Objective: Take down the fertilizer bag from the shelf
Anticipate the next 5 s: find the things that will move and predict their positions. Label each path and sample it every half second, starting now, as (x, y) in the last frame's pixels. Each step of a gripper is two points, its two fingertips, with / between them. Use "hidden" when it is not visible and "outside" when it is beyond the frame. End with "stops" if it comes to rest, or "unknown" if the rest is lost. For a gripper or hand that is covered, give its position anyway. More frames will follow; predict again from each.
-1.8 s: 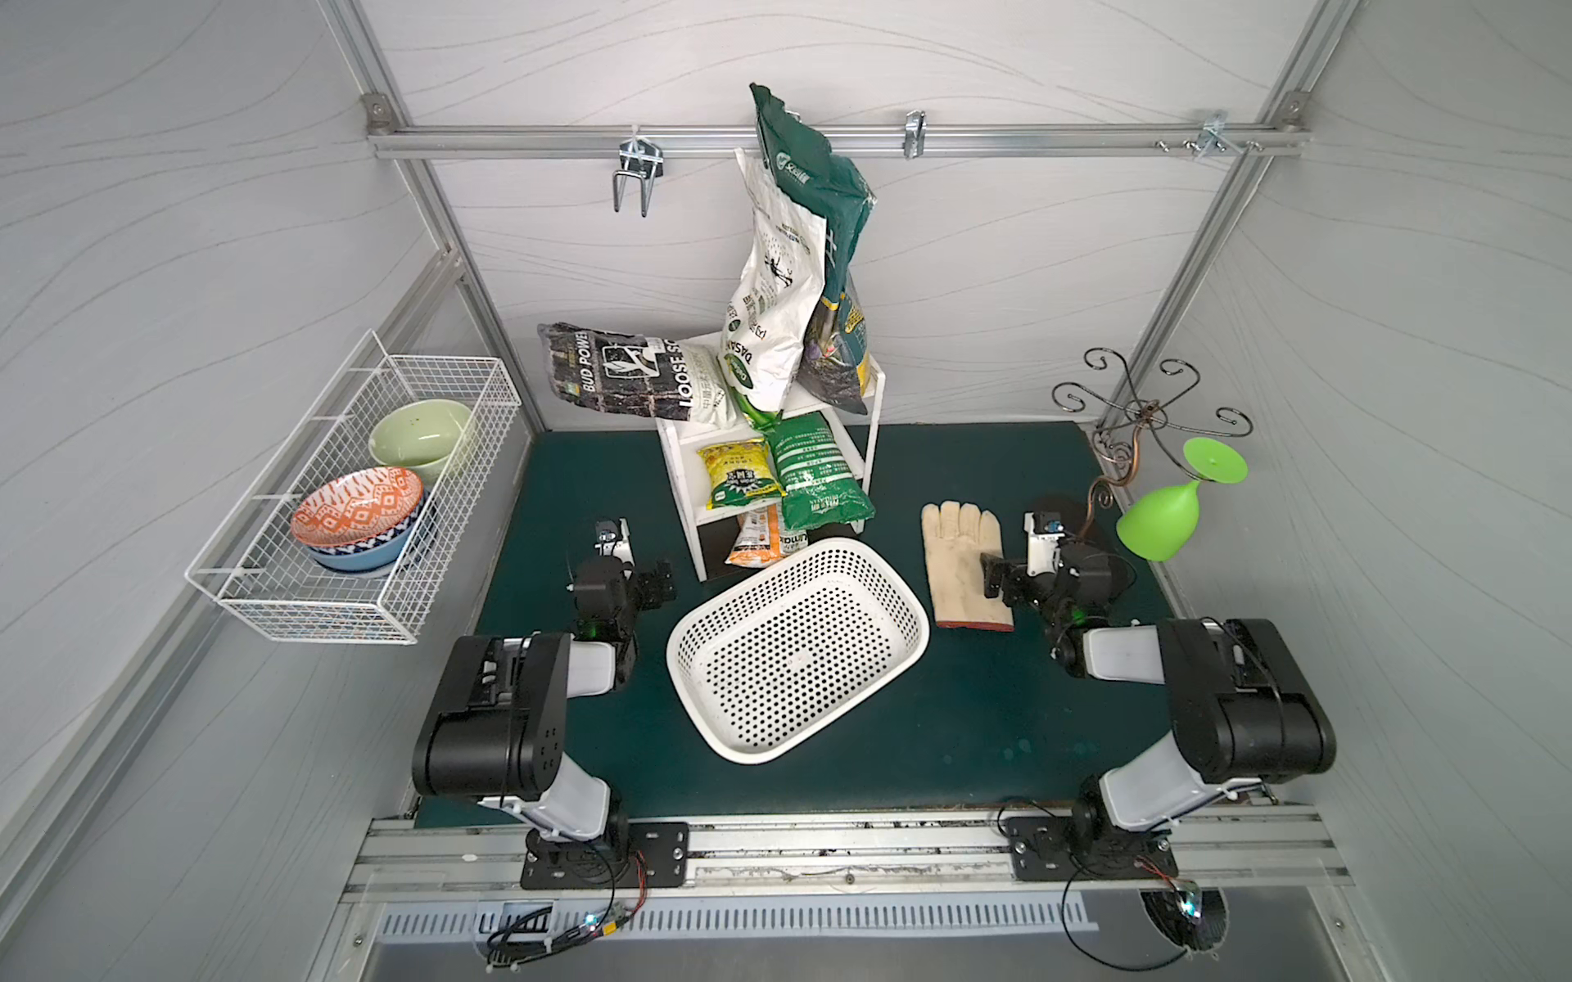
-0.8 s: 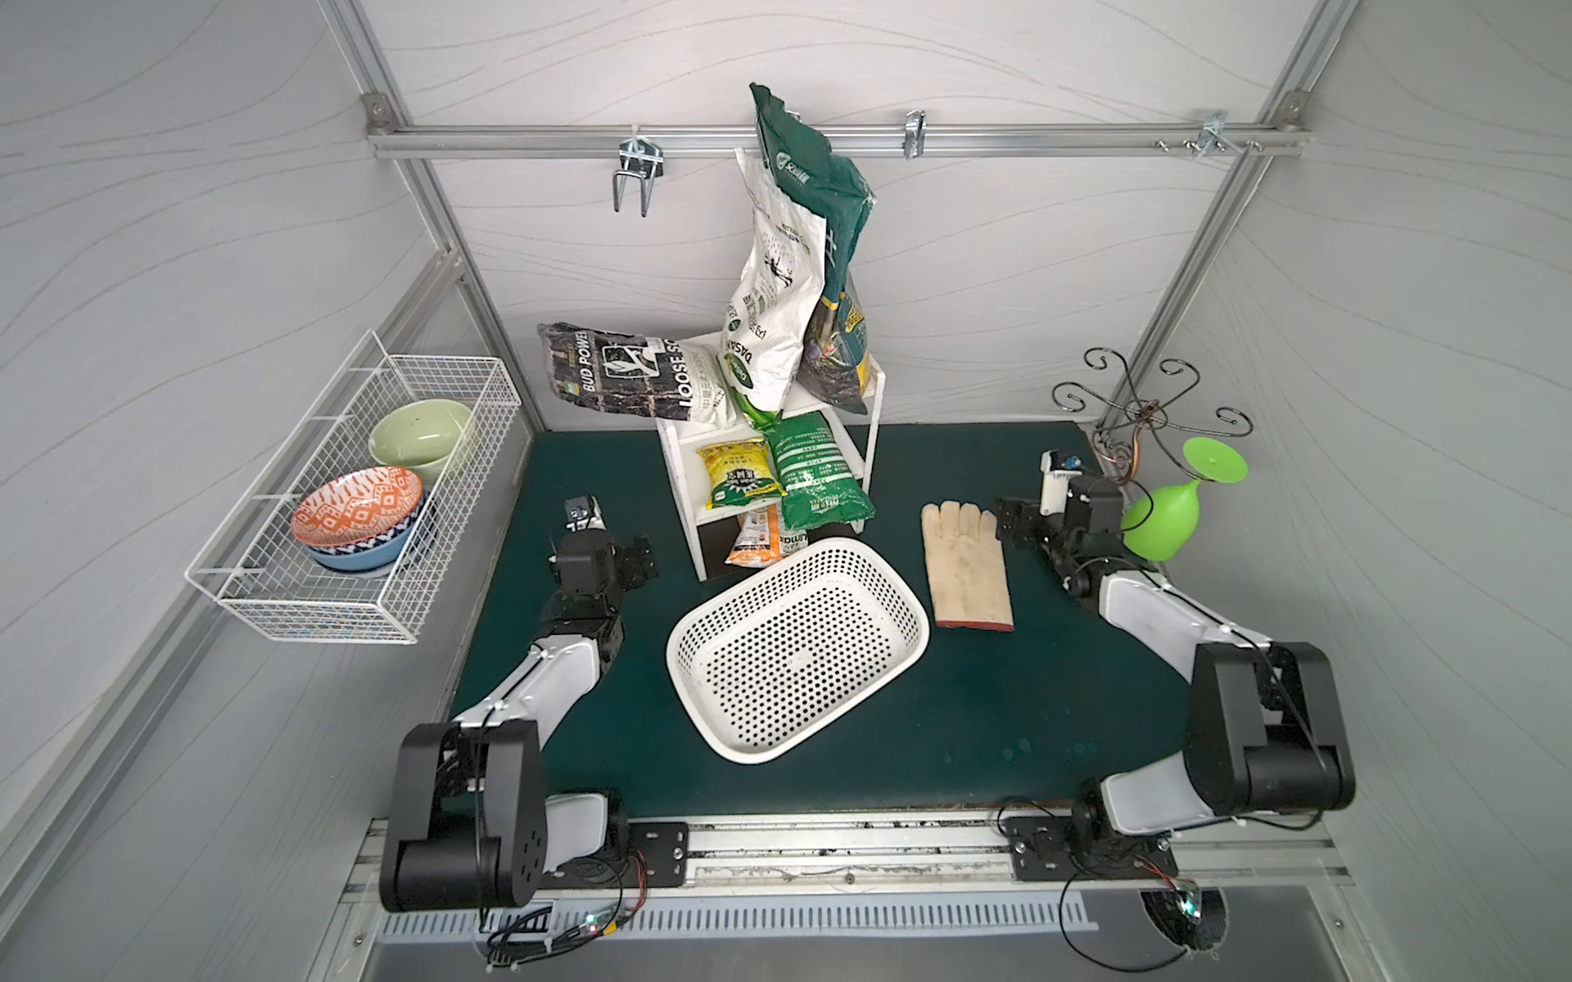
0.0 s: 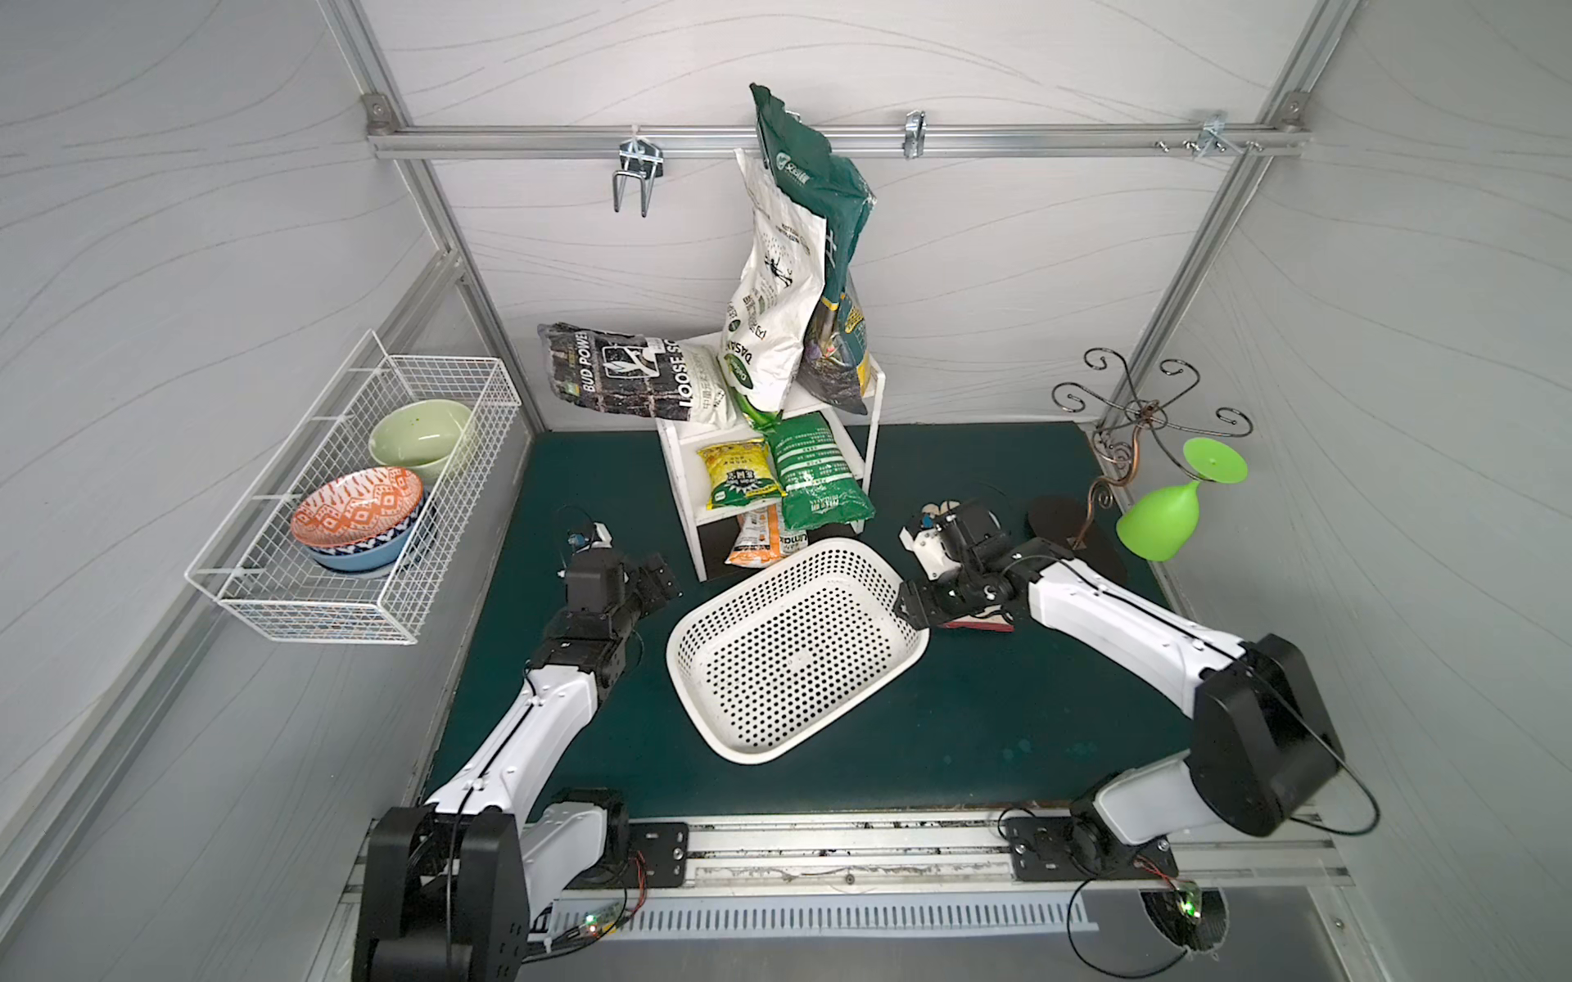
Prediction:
white perforated basket: (798, 651) (804, 649) (826, 635) (845, 619) stops
large teal soil bag: (818, 255) (818, 255) (818, 255) (818, 255) (818, 255) (818, 254) (819, 252) (820, 251) (828, 250) (838, 250) (851, 255)
robot's left gripper: (620, 575)/(667, 554) (623, 567)/(669, 545) (624, 568)/(669, 546) (623, 571)/(670, 549) (617, 499)/(667, 482) (625, 498)/(677, 486) stops
robot's right gripper: (896, 612)/(924, 603) (897, 606)/(909, 601) (942, 606)/(948, 605) (934, 599)/(976, 595) (885, 436)/(932, 416) (840, 340)/(885, 317) (807, 344)/(852, 318) (810, 312)/(857, 288) (822, 303)/(860, 286) (846, 306)/(885, 291) (853, 273)/(853, 273)

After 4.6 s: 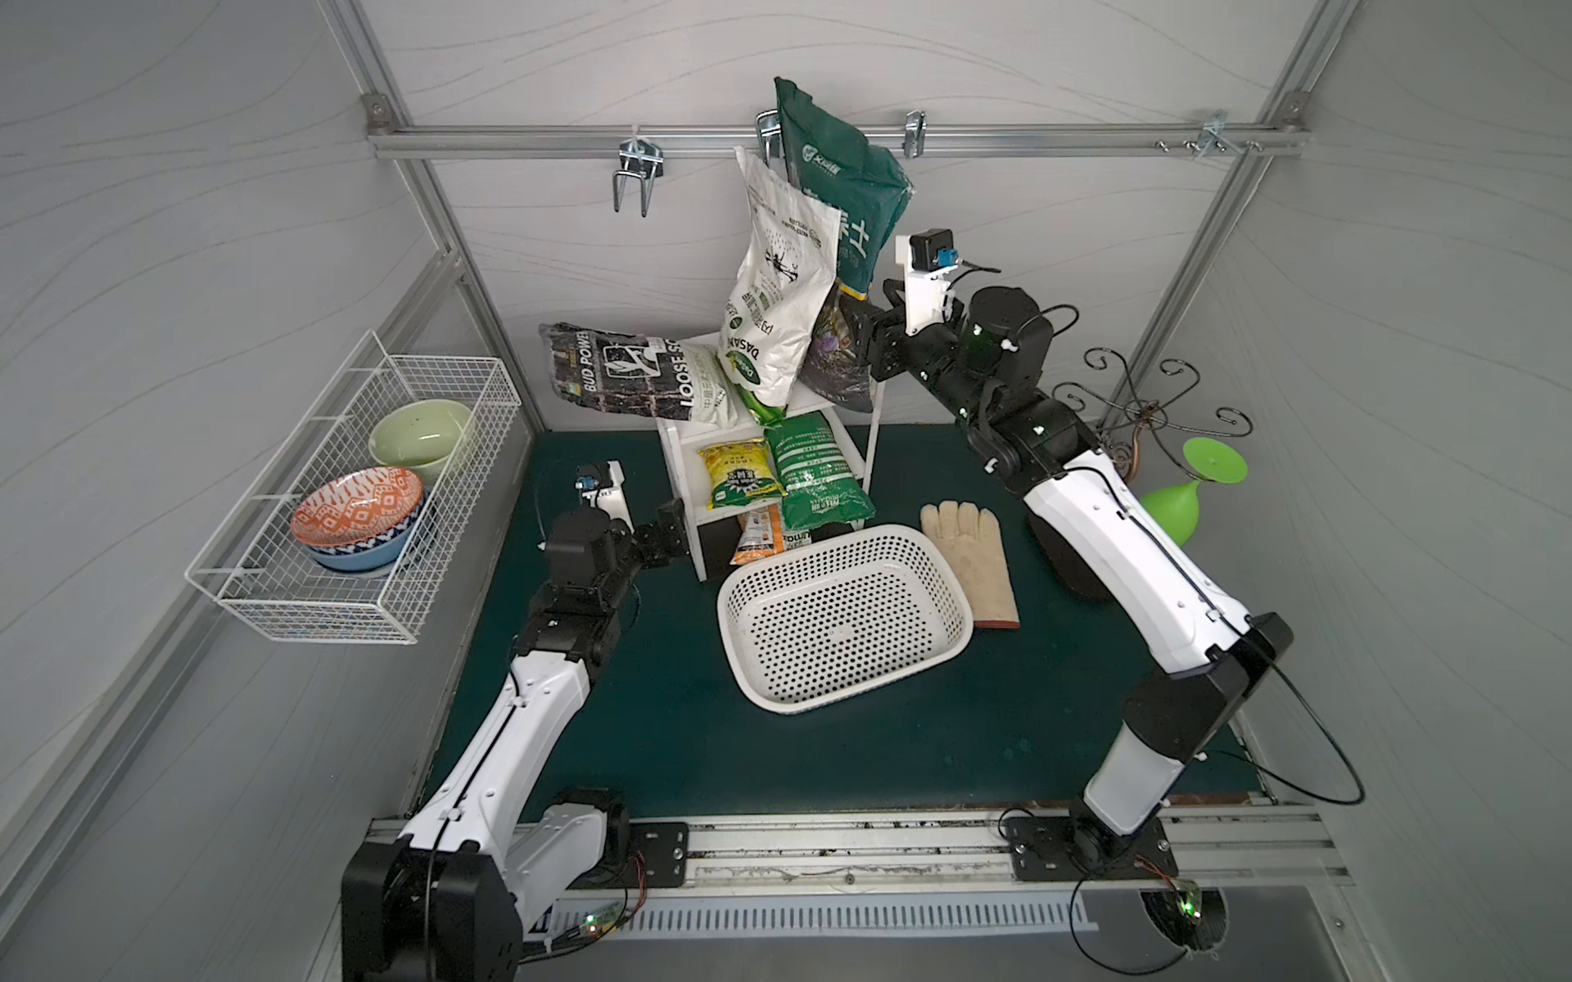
large teal soil bag: (840, 250) (854, 256) (884, 277) (964, 363) (977, 453) (957, 512) (931, 523) (925, 519) (934, 531) (928, 540) (924, 547)
white bag with green print: (776, 290) (775, 290) (781, 290) (815, 301) (843, 338) stops
robot's left gripper: (627, 502)/(683, 497) (623, 502)/(679, 496) (619, 504)/(676, 497) (632, 502)/(686, 495) (678, 493)/(725, 495) (750, 557)/(793, 566) (731, 614)/(776, 619) (724, 619)/(771, 621) (723, 602)/(771, 604) (729, 590)/(777, 592) (731, 590)/(779, 593)
robot's right gripper: (845, 303)/(885, 287) (854, 273)/(854, 273) (908, 298)/(909, 298) (985, 384)/(985, 383) (999, 467)/(1000, 467) (965, 521)/(965, 521) (944, 523)/(944, 523) (938, 532)/(938, 532) (952, 541)/(1007, 532) (973, 516)/(1030, 511) (954, 422)/(1009, 420)

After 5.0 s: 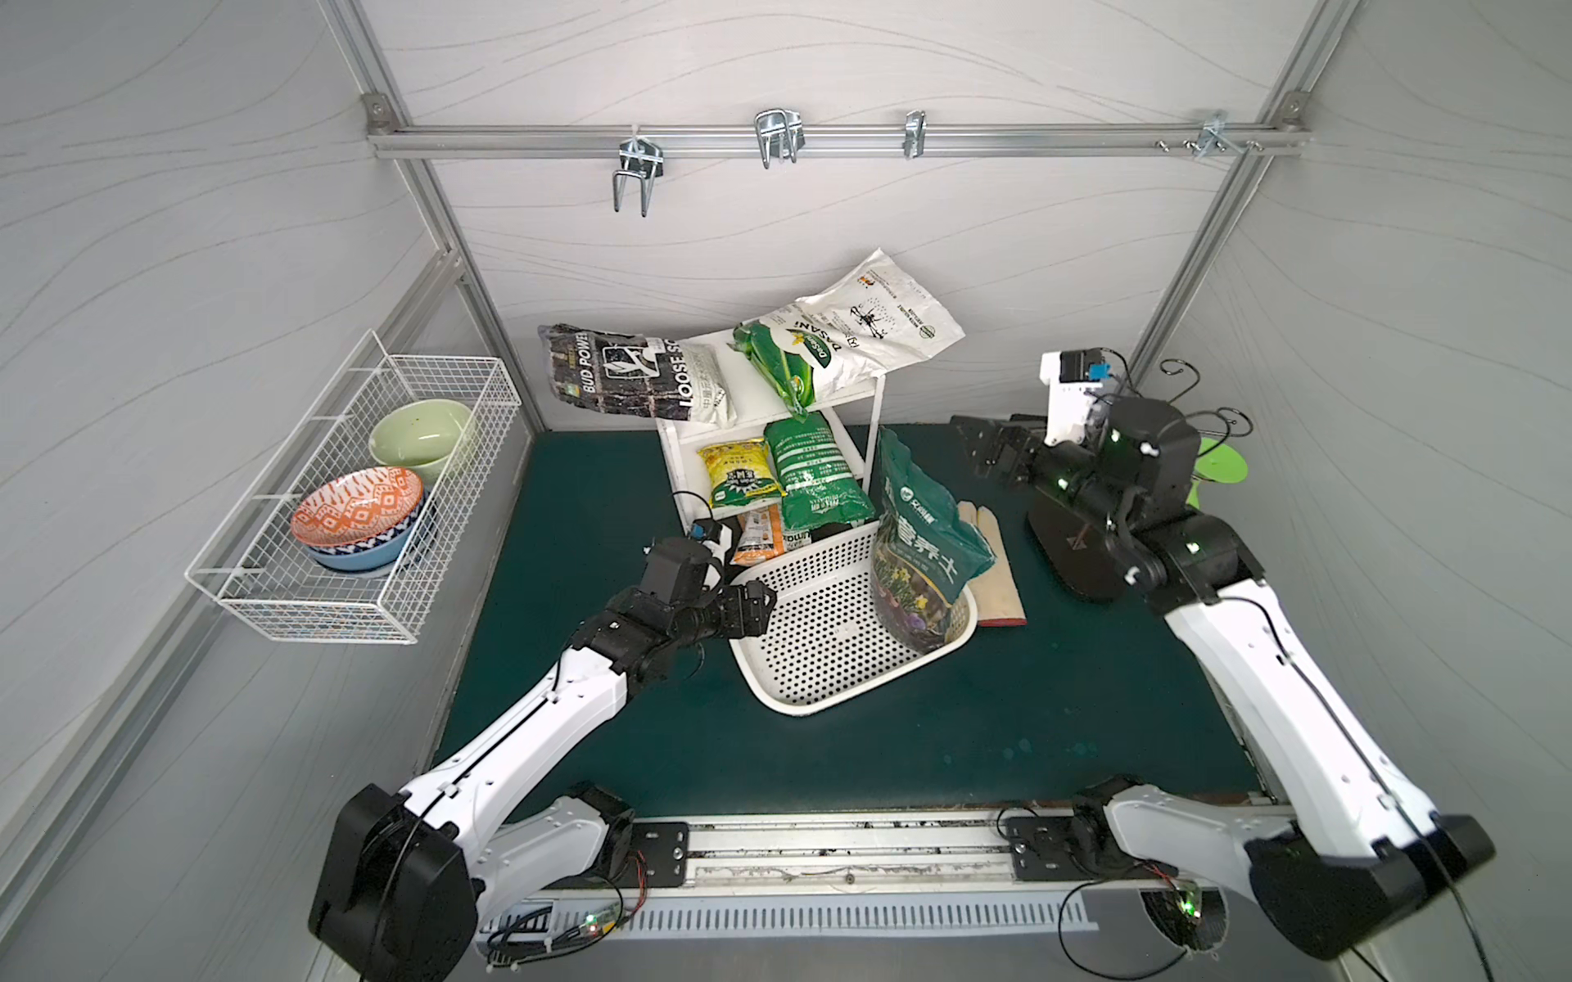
white bag with green print: (845, 334) (845, 334) (846, 330) (848, 312) (864, 294) (891, 341) (877, 432) (872, 499) (871, 539) (878, 561) (888, 573)
robot's right gripper: (954, 422)/(1009, 420) (941, 357)/(961, 390) (909, 321)/(915, 348) (904, 322)/(904, 322) (894, 272)/(894, 272) (914, 309)/(914, 309) (902, 414)/(902, 414) (879, 477)/(879, 477) (875, 531)/(875, 531) (896, 548)/(896, 548) (903, 550)/(933, 537)

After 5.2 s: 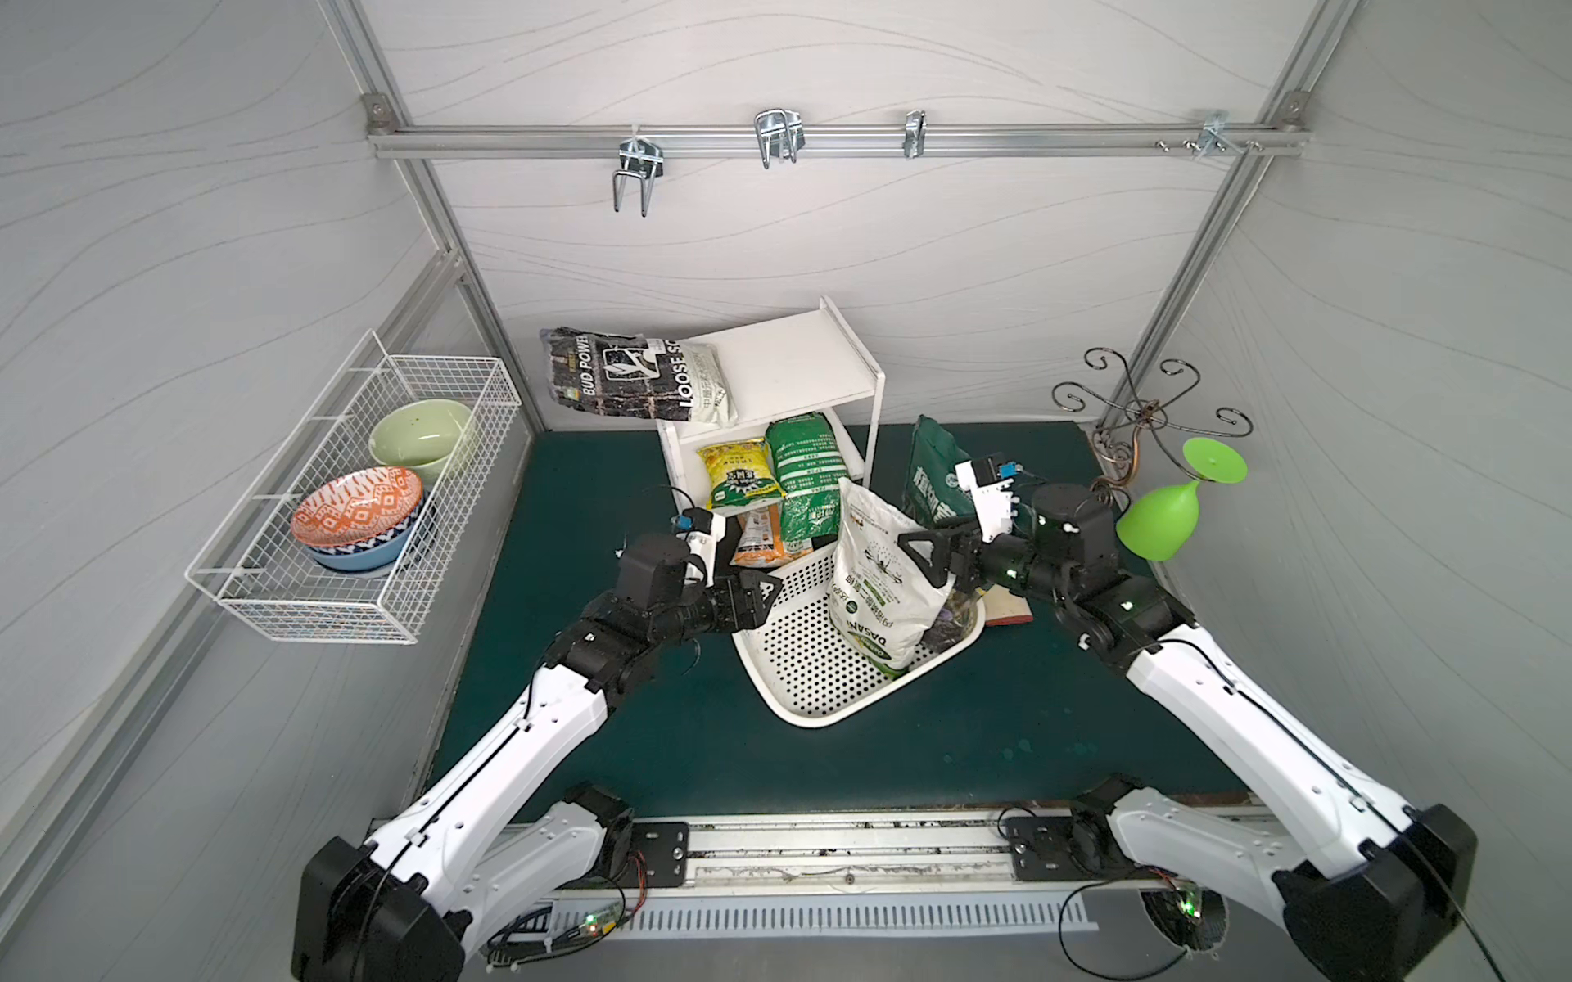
black and white fertilizer bag: (636, 376) (636, 376) (636, 376) (636, 376) (638, 375) (646, 368) (664, 368) (707, 426) (763, 524) (794, 589) (819, 601)
robot's left gripper: (740, 578)/(784, 580) (712, 537)/(762, 540) (630, 470)/(696, 463) (603, 428)/(663, 406) (605, 380)/(611, 377) (633, 347)/(634, 347) (666, 337)/(666, 337) (730, 410)/(730, 411) (784, 518)/(784, 518) (816, 583)/(816, 583) (855, 574)/(856, 574)
robot's right gripper: (901, 542)/(935, 527) (904, 489)/(944, 466) (907, 500)/(947, 477) (909, 504)/(949, 480) (911, 503)/(952, 478) (912, 504)/(953, 479) (913, 505)/(955, 480) (915, 505)/(955, 480) (915, 505)/(955, 481) stops

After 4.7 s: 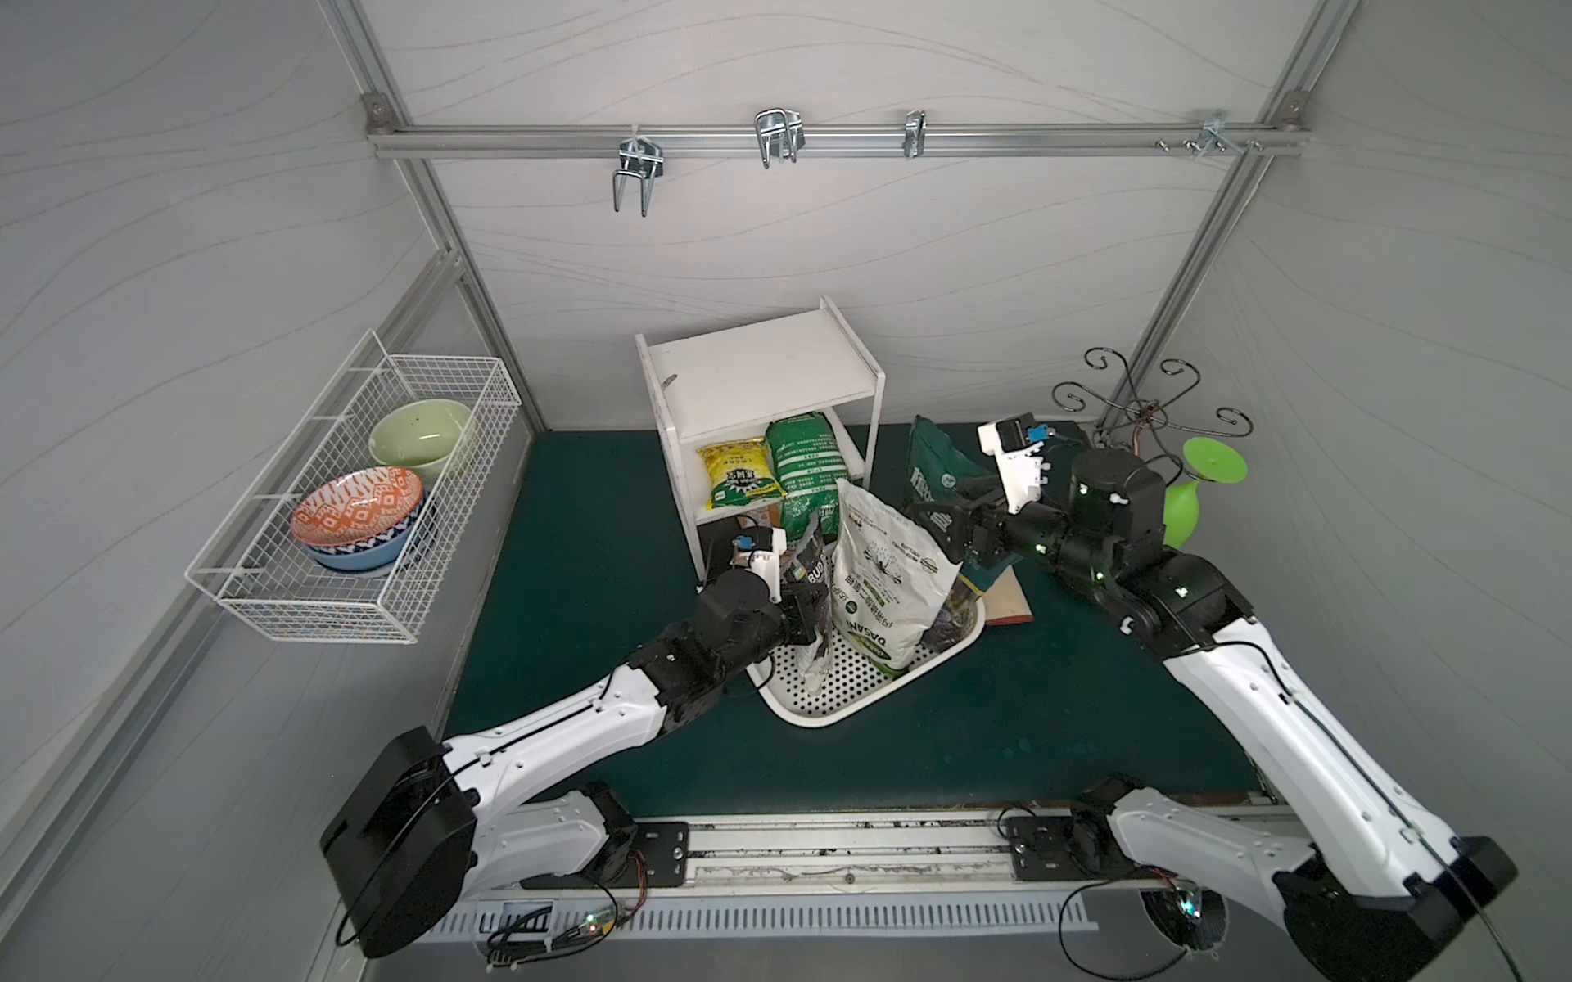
small green fertilizer bag: (811, 476) (811, 476) (811, 476) (811, 476) (811, 476) (794, 475) (779, 476) stops
yellow packet: (739, 474) (739, 474) (739, 474) (739, 474) (739, 474) (726, 462) (714, 453) stops
orange packet: (766, 535) (766, 535) (766, 535) (766, 535) (766, 535) (753, 526) (741, 519) stops
robot's left gripper: (828, 581)/(828, 581) (864, 582)/(869, 581) (829, 550)/(878, 552) (649, 498)/(714, 493) (668, 505)/(703, 504) (665, 471)/(676, 470) (618, 458)/(652, 447) (643, 515)/(681, 498) (725, 531)/(747, 513) (740, 527)/(763, 512) (739, 508)/(754, 498)

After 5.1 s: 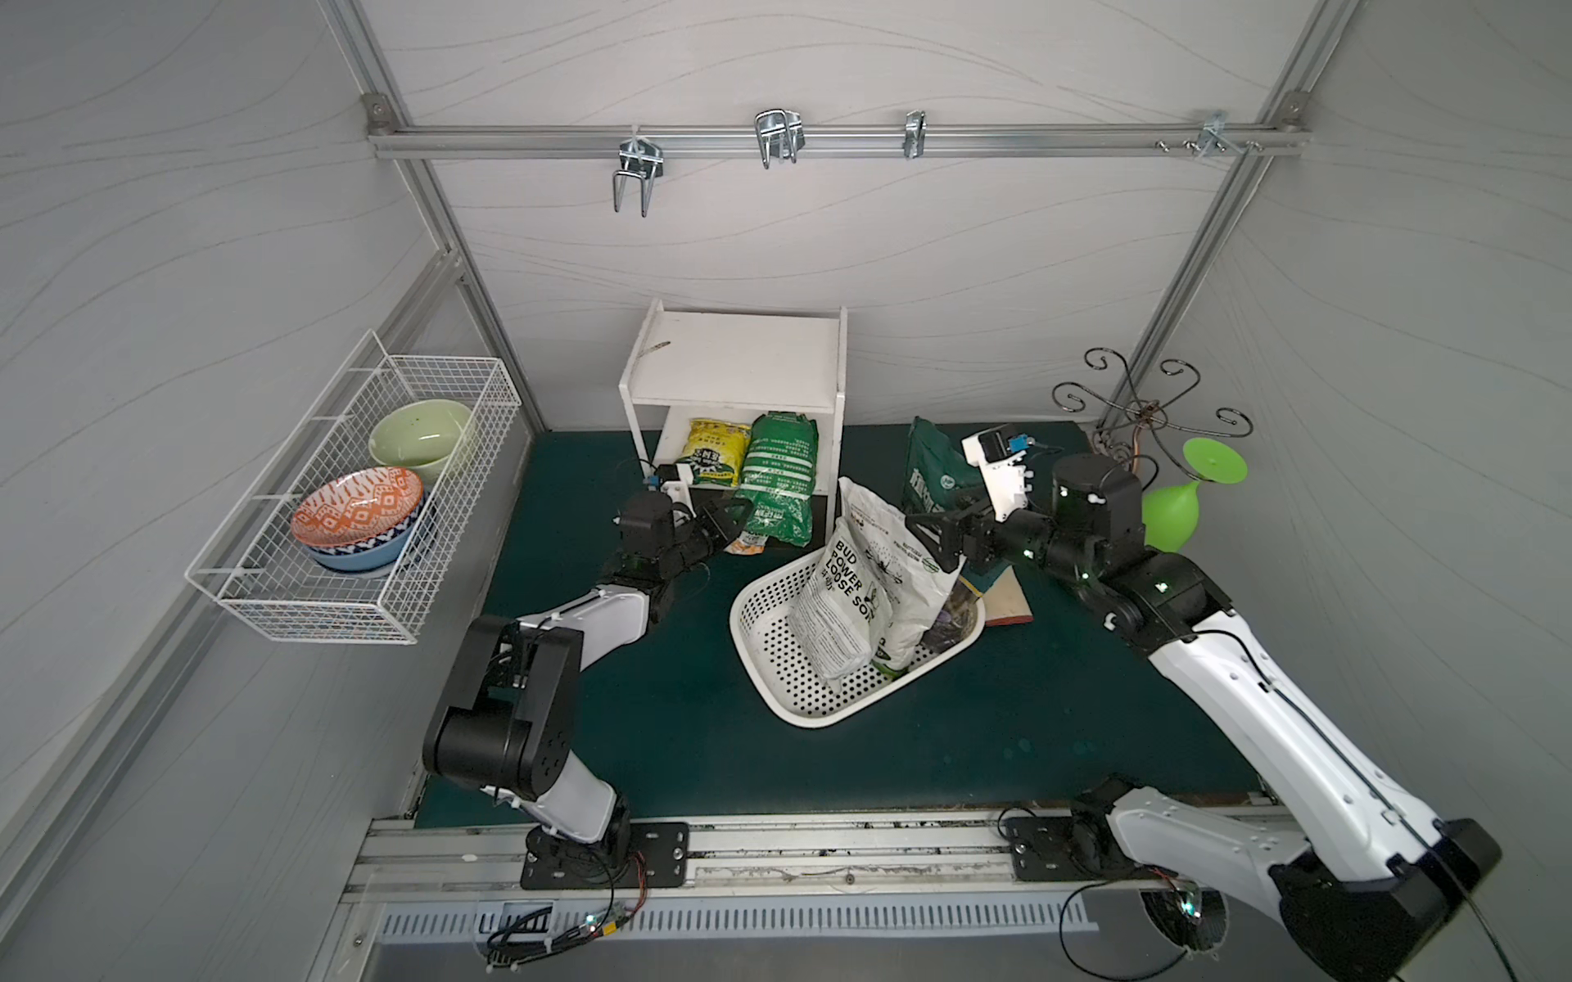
small green fertilizer bag: (776, 479) (779, 475) (781, 473) (783, 482) (785, 495) (790, 508) (788, 519) (789, 542) (798, 600) (784, 615) (779, 620)
robot's left gripper: (743, 504)/(752, 498) (750, 503)/(753, 500) (761, 474)/(764, 472) (774, 464)/(776, 463) (780, 471)/(782, 469) (780, 478)/(782, 476) (781, 482)/(783, 480) (785, 504)/(786, 501) (793, 554)/(795, 552) (775, 564)/(779, 561) (729, 541)/(757, 519)
robot's right gripper: (908, 524)/(949, 499) (907, 524)/(948, 499) (907, 520)/(949, 495) (907, 520)/(949, 495) (884, 543)/(920, 504) (828, 567)/(863, 521) (837, 538)/(837, 537) (831, 567)/(832, 566) (825, 616)/(826, 616) (813, 616)/(813, 616) (795, 627)/(826, 593)

